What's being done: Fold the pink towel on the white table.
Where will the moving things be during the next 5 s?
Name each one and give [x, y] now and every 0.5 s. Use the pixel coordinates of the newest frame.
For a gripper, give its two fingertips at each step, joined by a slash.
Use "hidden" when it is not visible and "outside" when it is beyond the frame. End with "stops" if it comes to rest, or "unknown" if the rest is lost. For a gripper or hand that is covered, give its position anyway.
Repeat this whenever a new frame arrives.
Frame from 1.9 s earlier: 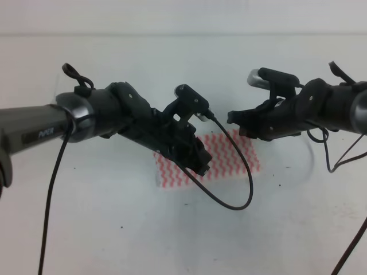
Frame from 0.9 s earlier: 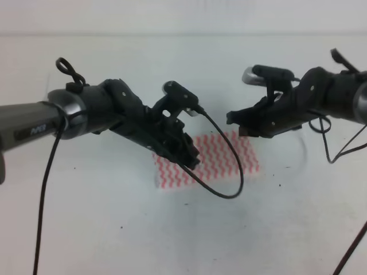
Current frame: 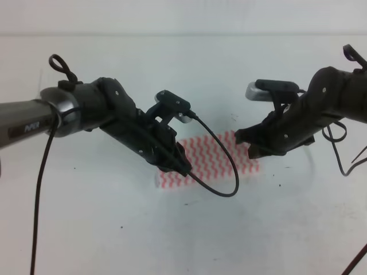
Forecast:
robot's left gripper: [188, 168]/[188, 168] [187, 173]/[187, 173] [186, 167]/[187, 167] [186, 166]/[186, 166] [187, 158]/[187, 158] [180, 177]/[180, 177] [170, 183]/[170, 183] [167, 170]/[167, 170] [175, 157]/[175, 157] [177, 166]/[177, 166] [177, 166]/[177, 166]
robot's right gripper: [250, 157]/[250, 157] [250, 161]/[250, 161] [234, 155]/[234, 155] [227, 170]/[227, 170] [226, 154]/[226, 154] [226, 147]/[226, 147] [226, 148]/[226, 148] [226, 148]/[226, 148] [233, 144]/[235, 144] [233, 143]/[252, 143] [237, 148]/[265, 149]

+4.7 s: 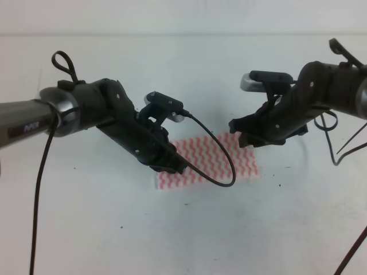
pink zigzag towel: [206, 161] [206, 161] [206, 161] [206, 161] [206, 162] [206, 162] [206, 162] [203, 161] [191, 163] stops
robot's left gripper: [177, 166]/[177, 166] [177, 166]/[177, 166] [176, 167]/[177, 167] [176, 167]/[176, 167] [176, 167]/[176, 167] [176, 168]/[176, 168] [176, 168]/[176, 169] [176, 168]/[176, 168] [176, 166]/[176, 166] [173, 153]/[173, 153] [167, 165]/[167, 165]
robot's right gripper: [234, 145]/[256, 145] [235, 149]/[265, 151] [232, 155]/[262, 158] [230, 165]/[257, 168] [234, 172]/[252, 174] [241, 174]/[251, 175] [246, 167]/[246, 167] [230, 150]/[230, 150] [208, 150]/[208, 150] stops

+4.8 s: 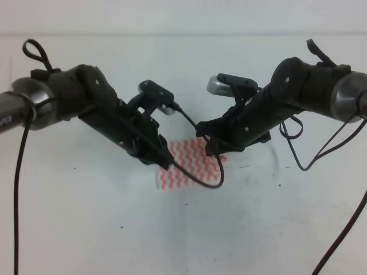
pink zigzag towel: [191, 163] [191, 163] [188, 163] [185, 162] [184, 163] [183, 163] [179, 162] stops
robot's left gripper: [168, 160]/[168, 160] [166, 171]/[166, 171] [168, 174]/[168, 174] [168, 174]/[168, 174] [168, 174]/[168, 174] [167, 174]/[167, 174] [162, 170]/[162, 170] [161, 164]/[161, 164] stops
robot's right gripper: [207, 151]/[207, 151] [207, 151]/[207, 151] [201, 146]/[201, 146] [189, 145]/[189, 145] [183, 149]/[183, 149] [176, 152]/[176, 152] [173, 152]/[173, 152] [171, 155]/[171, 155] [170, 156]/[170, 156] [168, 156]/[170, 156] [164, 156]/[175, 157]

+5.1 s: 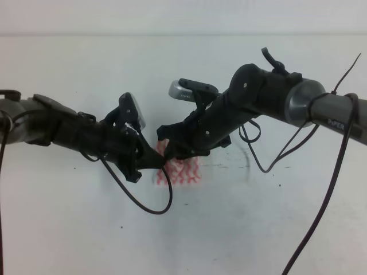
robot's left gripper: [161, 162]/[161, 162] [153, 153]/[153, 153] [149, 146]/[149, 146] [152, 149]/[152, 149] [166, 164]/[166, 164] [162, 165]/[162, 165] [165, 175]/[165, 175] [167, 168]/[167, 168] [167, 160]/[167, 160] [161, 130]/[161, 130] [162, 138]/[162, 138]
robot's right gripper: [161, 155]/[176, 157] [159, 150]/[179, 151] [185, 162]/[189, 161] [198, 168]/[200, 168] [197, 168]/[199, 168] [197, 168]/[198, 168] [197, 167]/[198, 167] [195, 171]/[196, 171] [192, 166]/[193, 166] [188, 131]/[188, 131] [190, 138]/[190, 138]

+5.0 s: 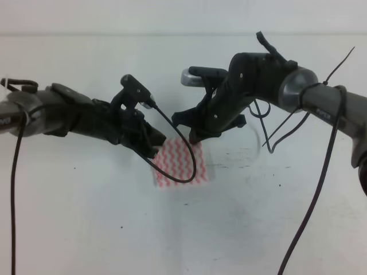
pink zigzag towel: [180, 162] [180, 162] [180, 162] [180, 163] [181, 163] [181, 163] [184, 165] [191, 168] stops
robot's left gripper: [162, 138]/[162, 138] [167, 134]/[167, 134] [170, 155]/[170, 155] [169, 159]/[169, 159] [175, 150]/[175, 150] [183, 156]/[183, 156] [183, 172]/[183, 172] [194, 179]/[194, 179] [198, 138]/[198, 138] [146, 87]/[146, 88] [28, 153]/[28, 154]
robot's right gripper: [190, 138]/[190, 138] [192, 138]/[192, 138] [196, 153]/[196, 153] [197, 154]/[197, 154] [218, 108]/[218, 108] [262, 86]/[262, 86] [279, 86]/[279, 86] [279, 87]/[279, 87] [289, 88]/[289, 88] [360, 118]/[360, 118] outside

